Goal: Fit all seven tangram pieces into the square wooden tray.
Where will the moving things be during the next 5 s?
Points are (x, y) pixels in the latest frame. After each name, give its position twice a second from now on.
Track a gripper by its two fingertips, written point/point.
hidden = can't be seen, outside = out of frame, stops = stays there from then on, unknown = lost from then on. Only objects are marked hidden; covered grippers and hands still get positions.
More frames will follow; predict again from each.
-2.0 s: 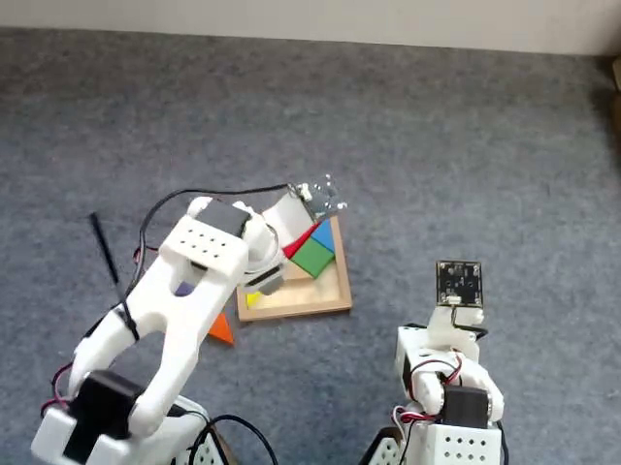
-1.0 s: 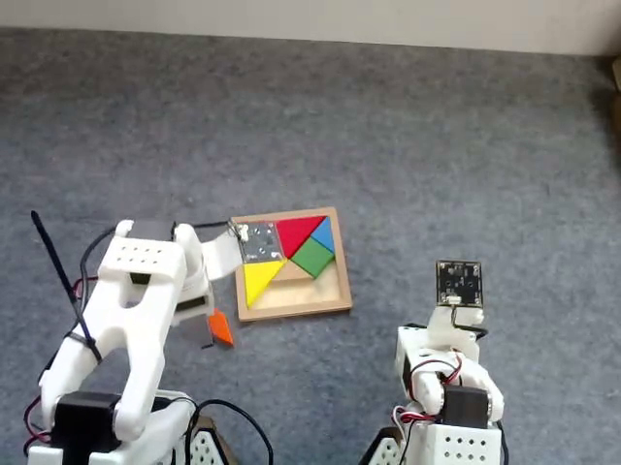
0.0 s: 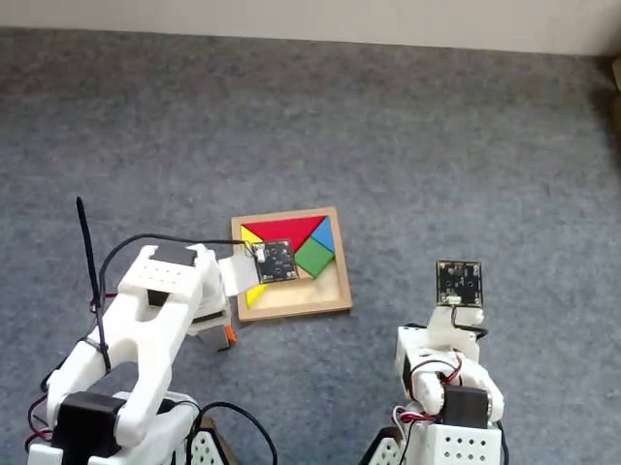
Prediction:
orange parallelogram piece: (208, 319) (208, 319) (208, 319) (204, 307) (204, 305) (204, 305) (204, 305) (203, 314) (202, 326) (202, 323) (208, 301)
left gripper: (207, 309)/(223, 350) (205, 306)/(222, 340) (206, 316)/(222, 360) (210, 296)/(228, 331) (204, 286)/(228, 314) (197, 288)/(215, 307) (196, 290)/(214, 310) (191, 304)/(209, 326) (190, 318)/(208, 345) (193, 313)/(211, 341) (200, 291)/(220, 316)

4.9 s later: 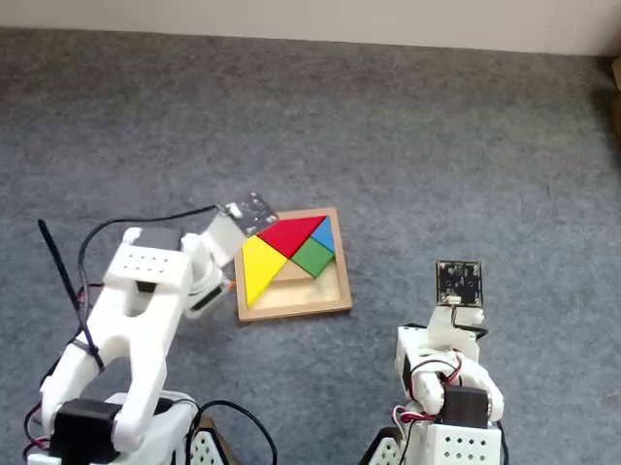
orange parallelogram piece: (206, 299) (219, 310) (219, 313) (219, 324) (223, 324) (234, 319) (226, 327) (219, 336) (217, 334) (221, 326) (224, 317)
left gripper: (196, 290)/(213, 313) (215, 294)/(252, 327) (210, 300)/(244, 338) (209, 312)/(232, 337) (212, 312)/(235, 335) (226, 307)/(253, 333) (219, 314)/(244, 339) (211, 322)/(236, 345) (210, 320)/(233, 343) (213, 313)/(234, 336) (216, 307)/(235, 330)

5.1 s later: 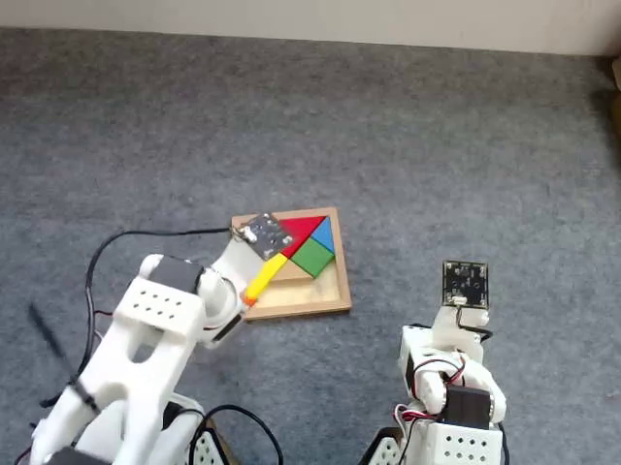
orange parallelogram piece: (225, 316) (248, 300) (254, 320) (262, 327) (262, 327) (262, 327) (262, 327) (262, 327) (262, 327) (262, 327) (288, 328)
left gripper: (216, 305)/(235, 328) (239, 290)/(257, 314) (244, 309)/(265, 331) (247, 317)/(266, 342) (253, 315)/(269, 340) (259, 313)/(273, 338) (262, 314)/(277, 339) (260, 323)/(275, 348) (236, 314)/(260, 350) (224, 321)/(246, 357) (260, 322)/(272, 343)

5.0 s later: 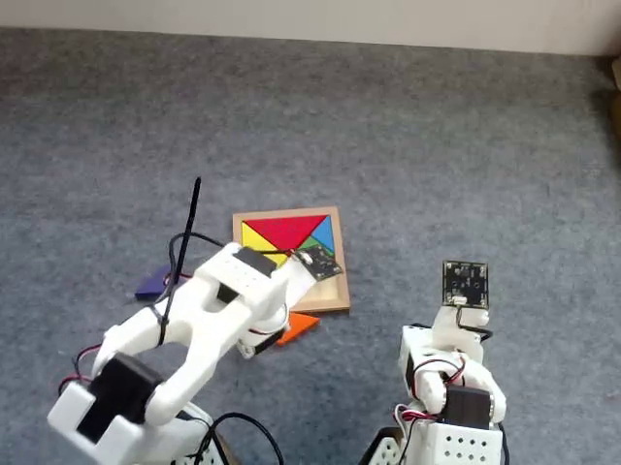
orange parallelogram piece: (288, 328) (288, 328) (288, 328) (284, 332) (299, 297) (276, 289) (272, 287) (265, 289) (267, 288) (274, 287) (277, 288)
left gripper: (260, 322)/(272, 343) (250, 319)/(262, 342) (267, 320)/(282, 347) (279, 319)/(296, 346) (290, 288)/(307, 315) (268, 279)/(288, 302) (264, 276)/(284, 298) (259, 274)/(280, 294) (264, 270)/(286, 290) (279, 277)/(298, 297) (289, 288)/(305, 307)

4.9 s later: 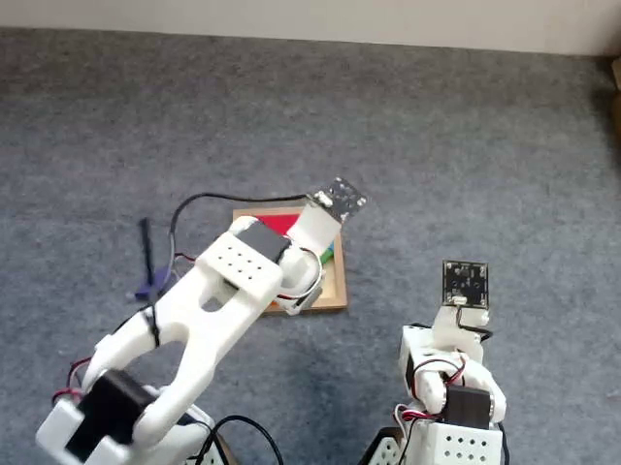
left gripper: (291, 289)/(307, 308) (281, 286)/(297, 305) (272, 283)/(288, 302) (263, 280)/(279, 299) (229, 265)/(246, 285) (177, 269)/(206, 274) (160, 280)/(192, 272) (159, 279)/(194, 265) (145, 270)/(166, 263) (134, 259)/(150, 257) (133, 279)/(148, 275)

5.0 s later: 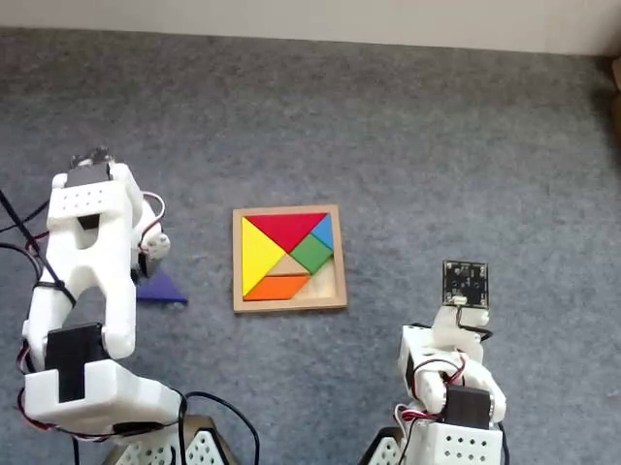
purple triangle piece: (158, 291) (156, 287) (147, 272) (135, 269) (131, 268) (129, 267) (129, 267) (129, 267) (128, 268) (125, 271) (123, 273)
left gripper: (133, 279)/(148, 275) (144, 299)/(191, 261) (146, 294)/(173, 270) (141, 290)/(164, 271) (131, 270)/(168, 240) (121, 271)/(168, 227) (117, 290)/(161, 238) (120, 287)/(158, 243) (118, 284)/(152, 243) (113, 284)/(141, 248) (109, 283)/(131, 252)

